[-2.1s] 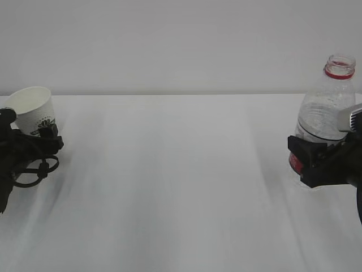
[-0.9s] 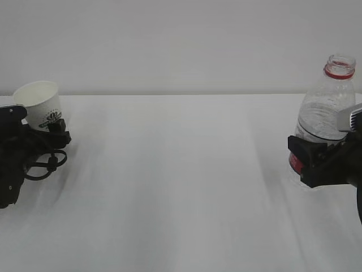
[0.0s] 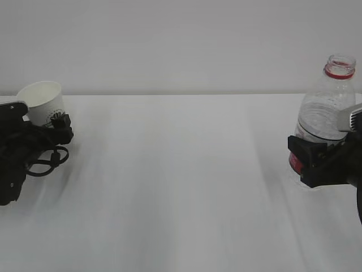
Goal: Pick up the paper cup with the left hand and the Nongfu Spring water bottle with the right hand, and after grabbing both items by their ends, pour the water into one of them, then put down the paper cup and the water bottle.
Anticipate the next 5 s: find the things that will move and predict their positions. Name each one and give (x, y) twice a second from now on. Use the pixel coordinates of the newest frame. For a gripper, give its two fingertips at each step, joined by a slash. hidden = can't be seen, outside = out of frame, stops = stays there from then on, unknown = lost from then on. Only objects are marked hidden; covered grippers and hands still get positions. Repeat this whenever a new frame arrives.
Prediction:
white paper cup: (45, 107) (44, 105) (42, 103) (50, 92) (58, 81) (77, 78) (98, 91) (136, 109) (183, 131) (204, 145) (231, 161)
robot's left gripper: (41, 124)/(71, 118) (38, 121)/(68, 115) (40, 117)/(64, 112) (41, 116)/(64, 111) (56, 93)/(79, 92) (73, 87)/(95, 89) (100, 98)/(118, 102) (140, 114)/(155, 124) (183, 136)/(197, 152) (201, 147)/(216, 166) (230, 166)/(247, 190)

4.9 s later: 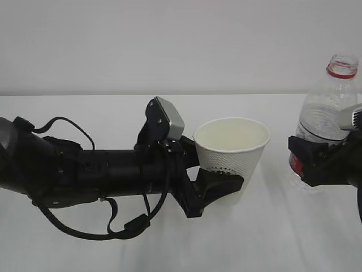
white paper cup: (229, 160) (241, 168) (246, 171) (257, 179) (261, 181) (260, 182) (262, 185) (267, 190) (269, 193) stops
clear water bottle with red label: (325, 126) (334, 121) (349, 118) (356, 119) (359, 120) (358, 121) (357, 120) (356, 114) (355, 111) (355, 113) (355, 116)
robot's left gripper: (226, 163)/(243, 186) (238, 172)/(255, 198) (240, 171)/(257, 197) (256, 184)/(274, 213) (256, 184)/(274, 213) (255, 184)/(273, 214) (252, 186)/(270, 215) (261, 196)/(280, 228) stops
robot's right gripper: (292, 147)/(318, 137) (300, 143)/(328, 133) (316, 137)/(346, 126) (328, 138)/(359, 126) (329, 140)/(360, 126) (329, 140)/(360, 126) (330, 142)/(360, 124) (330, 141)/(359, 118) (331, 134)/(358, 106) (332, 136)/(357, 104) (334, 136)/(356, 103)

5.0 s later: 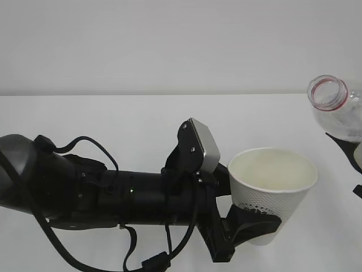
clear water bottle with red label: (355, 116) (358, 115) (360, 116) (360, 121) (360, 123) (360, 119) (360, 115) (360, 113) (361, 109) stops
robot's right gripper: (334, 136)/(356, 103) (339, 134)/outside (345, 133)/outside (347, 134)/outside (345, 137)/(361, 103) (349, 127)/outside (351, 125)/outside (352, 121)/outside (358, 117)/outside (359, 113)/outside (360, 113)/outside

